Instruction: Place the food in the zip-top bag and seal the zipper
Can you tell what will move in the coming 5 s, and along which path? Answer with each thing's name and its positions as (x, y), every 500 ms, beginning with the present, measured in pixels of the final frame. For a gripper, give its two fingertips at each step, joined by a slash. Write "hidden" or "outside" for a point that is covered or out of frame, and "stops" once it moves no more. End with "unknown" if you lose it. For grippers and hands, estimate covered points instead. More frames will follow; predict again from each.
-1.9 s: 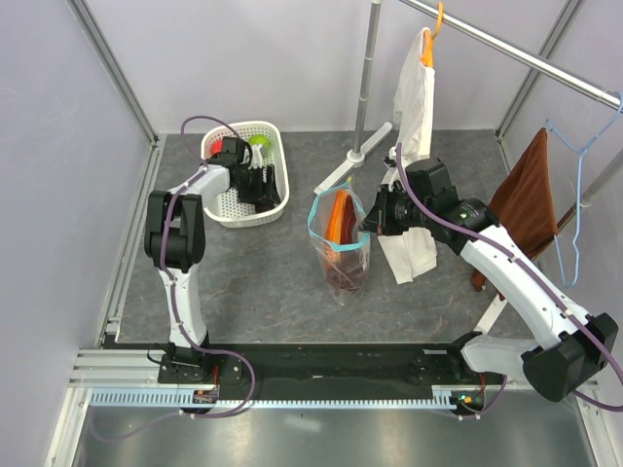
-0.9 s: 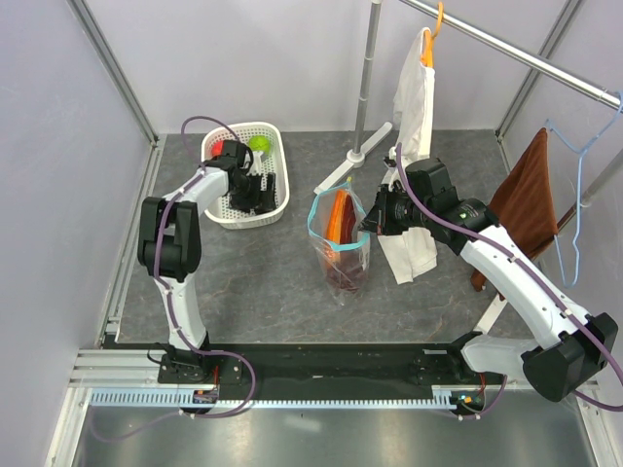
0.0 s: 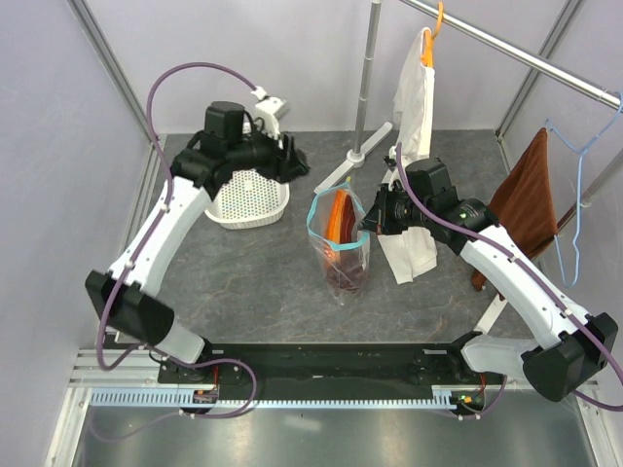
robot's left gripper: (292, 163)/(307, 171) (336, 206)/(351, 220) (316, 180)/(339, 199) (238, 134)/(259, 154) (229, 133)/(241, 157) (222, 134)/(233, 159) (217, 140)/(227, 165) (220, 149)/(225, 162) (217, 133)/(228, 154) (214, 137)/(236, 141) (218, 152)/(241, 150)

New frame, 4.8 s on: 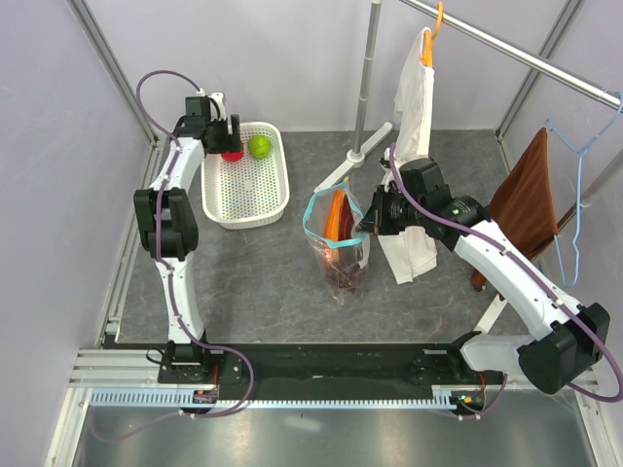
red round fruit: (232, 150) (232, 150) (232, 151) (249, 138) (269, 123) (326, 196) (344, 240) (345, 250) stops
robot's left gripper: (219, 148)/(242, 147) (216, 152)/(240, 150) (221, 152)/(245, 150) (225, 150)/(245, 149) (263, 125)/(285, 135) (333, 206)/(349, 218) (328, 190)/(350, 204) (256, 144)/(283, 144) (240, 144)/(264, 139) (245, 149)/(269, 144) (247, 152)/(264, 149)

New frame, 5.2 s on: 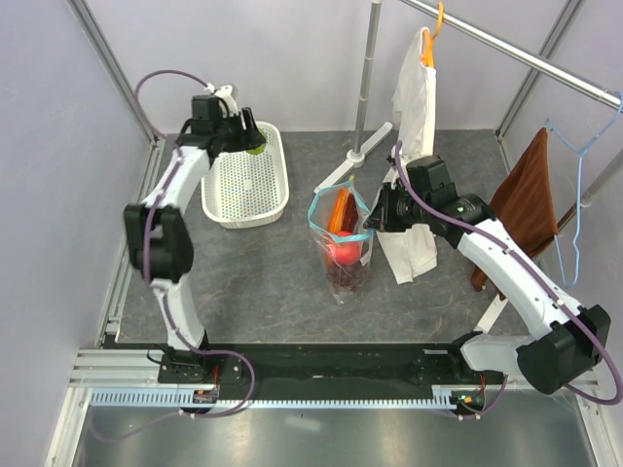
red round fruit: (344, 248) (346, 249) (346, 251) (340, 255) (328, 257) (314, 261) (310, 269) stops
green round fruit: (254, 142) (335, 183) (345, 219) (356, 230) (350, 240) (343, 257) (339, 269) stops
clear zip-top bag with blue zipper: (342, 240) (344, 241) (344, 242) (342, 243) (335, 245) (328, 253) (326, 262) (328, 261) stops
long orange and dark red food piece: (341, 223) (342, 225) (342, 226) (339, 225) (335, 228) (331, 238) (328, 250) (329, 249) (329, 249) (331, 249) (335, 247)
dark purple grape bunch: (345, 275) (345, 275) (345, 275) (344, 277) (332, 277) (314, 276) (310, 280) (310, 279) (310, 279) (310, 279) hidden
robot's left gripper: (247, 142)/(265, 140) (321, 173)/(336, 183) (333, 205)/(356, 217) (297, 204)/(323, 218) (330, 223)/(335, 226) (324, 243)/(324, 243) (321, 237)/(321, 237) (321, 237)/(321, 237) (321, 236)/(321, 236) (321, 236)/(321, 236) (318, 195)/(318, 227)
robot's right gripper: (366, 225)/(366, 225) (368, 225)/(368, 225) (369, 227)/(369, 227) (364, 227)/(364, 227) (357, 228)/(357, 228) (324, 240)/(337, 233) (355, 260)/(372, 229) (371, 256)/(385, 229) (364, 246)/(373, 223) (364, 234)/(364, 234) (365, 234)/(365, 234)

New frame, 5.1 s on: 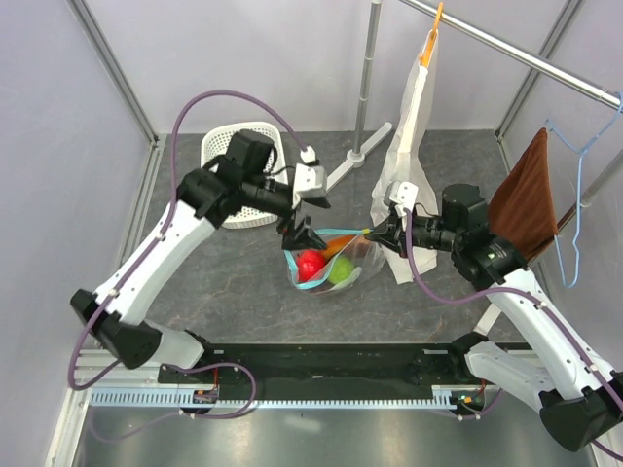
red round fruit: (311, 265) (312, 265) (312, 264) (312, 263) (312, 264) (310, 263) (305, 258) (301, 255) (311, 267) (315, 269) (319, 269)
clear zip-top bag with blue zipper: (333, 261) (334, 262) (334, 261) (335, 261) (334, 261) (334, 260) (335, 259) (331, 257) (339, 264) (341, 266) (344, 268)
long orange and dark red food piece: (336, 247) (337, 249) (338, 249) (339, 249) (339, 249) (340, 248) (344, 244) (342, 243) (349, 251) (353, 254) (357, 256)
dark purple grape bunch: hidden hidden hidden hidden hidden hidden (319, 274) (318, 273) (325, 281) (327, 283) (329, 285)
robot's left gripper: (329, 207)/(327, 243) (362, 222)/(363, 241) (368, 226)/(370, 239) (369, 228)/(370, 239) (371, 233)/(371, 237) (362, 234)/(362, 234) (320, 235)/(320, 235) (293, 236)/(293, 236) (269, 243)/(277, 265) (282, 257)/(287, 277) (293, 245)/(298, 262)
robot's right gripper: (366, 234)/(366, 234) (367, 238)/(367, 238) (368, 237)/(368, 237) (369, 237)/(369, 237) (369, 237)/(369, 237) (368, 237)/(368, 237) (370, 231)/(370, 231) (375, 230)/(375, 230) (378, 235)/(378, 235) (382, 240)/(382, 240) (388, 247)/(388, 247)

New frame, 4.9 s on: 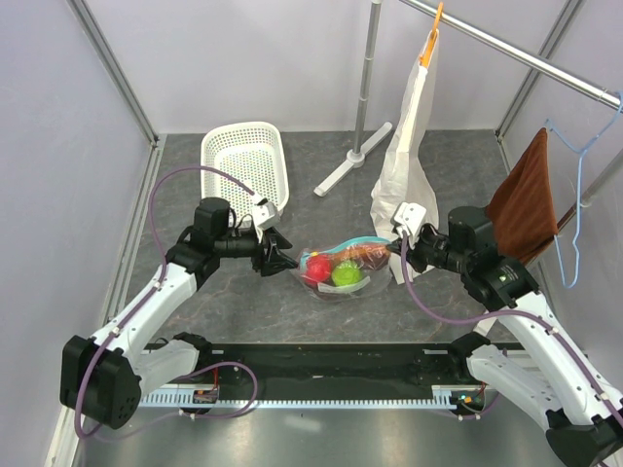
red round fruit: (318, 269) (320, 271) (316, 274) (315, 278) (313, 283) (313, 286) (314, 288) (315, 289) (323, 286) (329, 290) (329, 289)
green round fruit: (346, 274) (347, 276) (347, 279) (343, 282) hidden hidden hidden hidden hidden (355, 306) (354, 305)
clear zip-top bag with blue zipper: (344, 268) (346, 269) (336, 273) (327, 278) (316, 285) (313, 286) (315, 287) (320, 287) (337, 289) (346, 296) (345, 297)
long orange and dark red food piece: (356, 256) (358, 258) (351, 259) (345, 260) (309, 275) (306, 277) (306, 279) (304, 285) hidden (375, 291) hidden
dark purple grape bunch: (329, 285) (330, 286) (309, 291) (297, 295) (294, 303) (292, 307) (294, 309) (297, 315) (310, 309) (316, 308) (316, 308)
robot's left gripper: (292, 246)/(298, 263) (299, 252)/(304, 270) (305, 261)/(305, 261) (307, 265)/(307, 265) (312, 267)/(312, 267) (312, 270)/(312, 270) (314, 273)/(314, 273) (315, 275)/(315, 275) (312, 268)/(312, 268) stops
robot's right gripper: (388, 246)/(388, 246) (389, 250)/(389, 250) (385, 260)/(396, 234) (363, 245)/(367, 225) (318, 279)/(315, 264) (331, 279)/(327, 269) (329, 275)/(325, 266) (326, 267)/(326, 267) (339, 266)/(339, 266) (342, 277)/(350, 240) (355, 301)/(359, 265)

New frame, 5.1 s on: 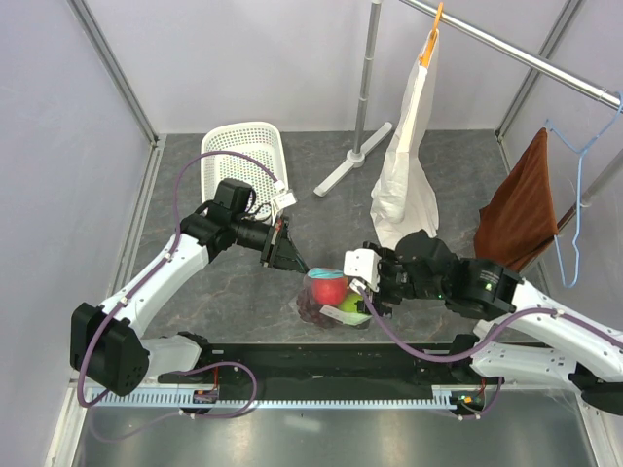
long orange and dark red food piece: hidden (367, 292) (367, 292) (367, 293) (367, 293) hidden hidden (349, 283) stops
robot's left gripper: (308, 270)/(308, 270) (300, 267)/(301, 276) (299, 256)/(298, 290) (312, 263)/(312, 272) (309, 269)/(309, 269) (304, 270)/(304, 270) (304, 247)/(306, 272) (329, 258)/(332, 279) (342, 264)/(343, 275) (342, 273)/(342, 273) (312, 268)/(312, 268)
robot's right gripper: (356, 302)/(359, 266) (361, 278)/(361, 278) (357, 280)/(357, 280) (356, 281)/(356, 281) (356, 275)/(356, 275) (354, 265)/(354, 265) (354, 270)/(354, 270) (351, 274)/(351, 274) (350, 276)/(350, 276) (350, 276)/(350, 276) (346, 272)/(346, 272)

